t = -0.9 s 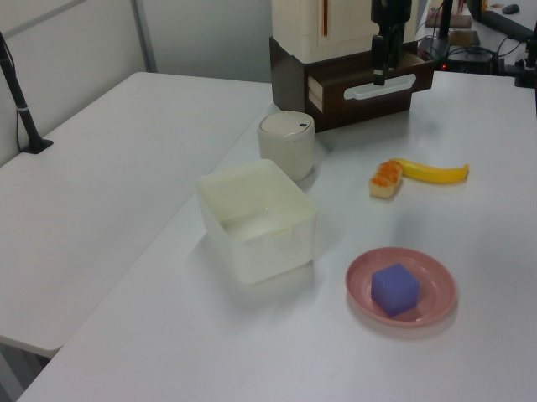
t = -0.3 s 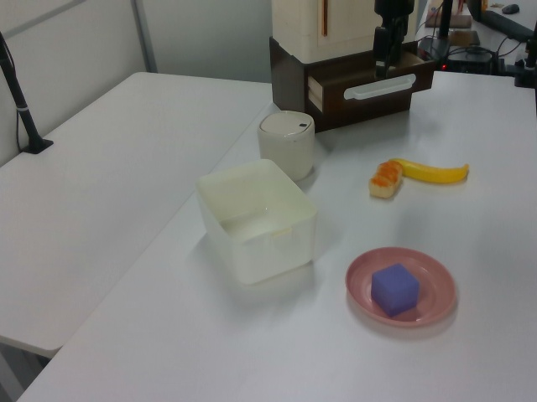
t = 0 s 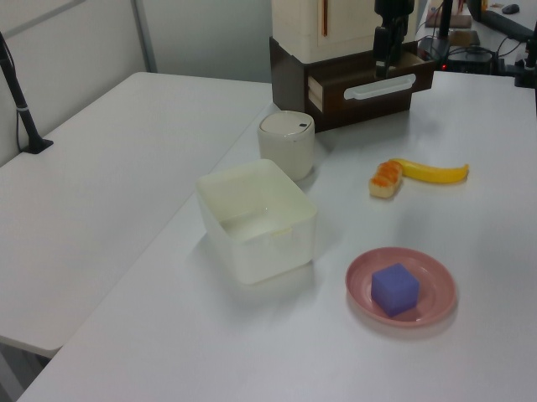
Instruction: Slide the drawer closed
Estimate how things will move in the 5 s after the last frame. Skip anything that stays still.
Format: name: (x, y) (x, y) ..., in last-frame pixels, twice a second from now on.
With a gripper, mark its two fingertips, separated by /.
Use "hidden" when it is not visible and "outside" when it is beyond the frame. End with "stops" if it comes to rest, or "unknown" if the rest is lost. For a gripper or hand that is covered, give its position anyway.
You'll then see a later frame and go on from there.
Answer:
dark brown drawer with white handle: (371, 83) (371, 83) (371, 83) (371, 83) (371, 83) (371, 82) (368, 79) (359, 71) stops
gripper: (395, 61)/(382, 77) (393, 63)/(384, 78) (388, 77)/(387, 80) (388, 81)/(388, 81) (386, 98)/(386, 98) (376, 116)/(376, 116) (379, 102)/(379, 102) (371, 87)/(371, 87) (369, 86)/(368, 86) (344, 98)/(344, 98) (359, 103)/(359, 104)

